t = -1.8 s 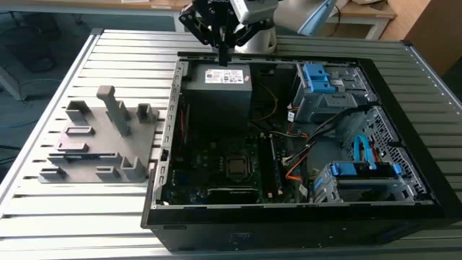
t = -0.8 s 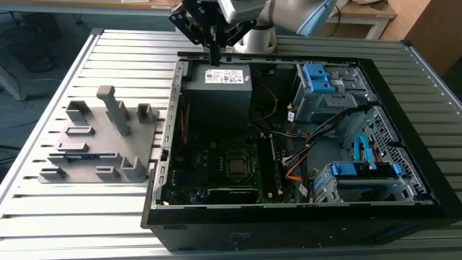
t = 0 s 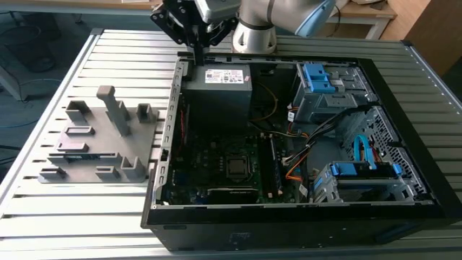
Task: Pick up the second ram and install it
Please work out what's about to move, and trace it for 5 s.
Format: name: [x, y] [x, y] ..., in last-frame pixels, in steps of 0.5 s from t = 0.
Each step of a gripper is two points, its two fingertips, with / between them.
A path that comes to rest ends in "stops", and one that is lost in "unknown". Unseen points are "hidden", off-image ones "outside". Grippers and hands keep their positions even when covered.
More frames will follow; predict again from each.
gripper: [201, 62]/[201, 62] [194, 62]/[194, 62] [187, 62]/[187, 62] [179, 61]/[179, 61] [172, 61]/[172, 61] [163, 61]/[163, 61] [155, 61]/[154, 61] [147, 61]/[147, 61] [139, 61]/[139, 61] [131, 61]/[131, 61] [123, 61]/[123, 61]

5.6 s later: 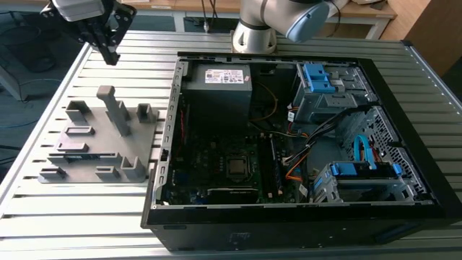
gripper: [114, 61]/[114, 61] [102, 61]/[102, 61] [94, 62]/[94, 62] [86, 62]/[86, 62] [80, 63]/[80, 63] [75, 63]/[75, 63] [71, 64]/[70, 64] [66, 65]/[66, 65] [64, 66]/[64, 66] stops

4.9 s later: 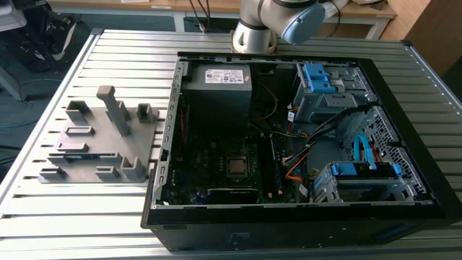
gripper: [62, 68]/[62, 68] [61, 70]/[60, 70] [57, 75]/[56, 75] [54, 83]/[54, 83] [55, 89]/[55, 89] [57, 93]/[57, 93] [59, 96]/[59, 96] [60, 98]/[60, 98] [61, 100]/[61, 100] [63, 103]/[63, 103] [64, 105]/[64, 105]

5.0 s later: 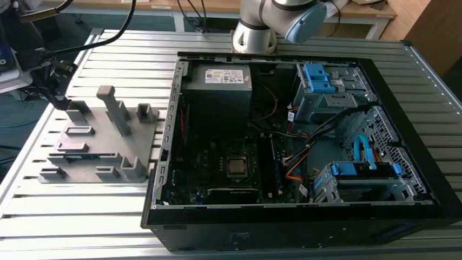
gripper: [64, 105]/[64, 105] [65, 108]/[65, 108] [67, 111]/[67, 111] [68, 113]/[68, 113] [69, 116]/[69, 116] [70, 118]/[70, 118] [71, 120]/[71, 120] [72, 121]/[72, 121] [73, 123]/[73, 123] stops

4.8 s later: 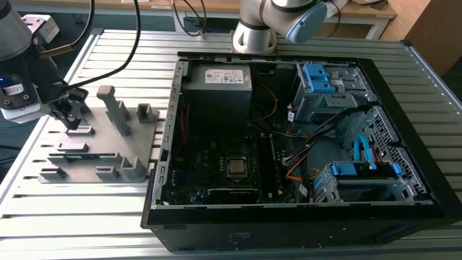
gripper: [74, 125]/[74, 125] [75, 127]/[75, 127] [76, 128]/[76, 128] [77, 131]/[77, 131] [79, 134]/[79, 134] [78, 137]/[78, 137] [79, 140]/[79, 140] [80, 144]/[80, 144] [82, 146]/[82, 146] stops

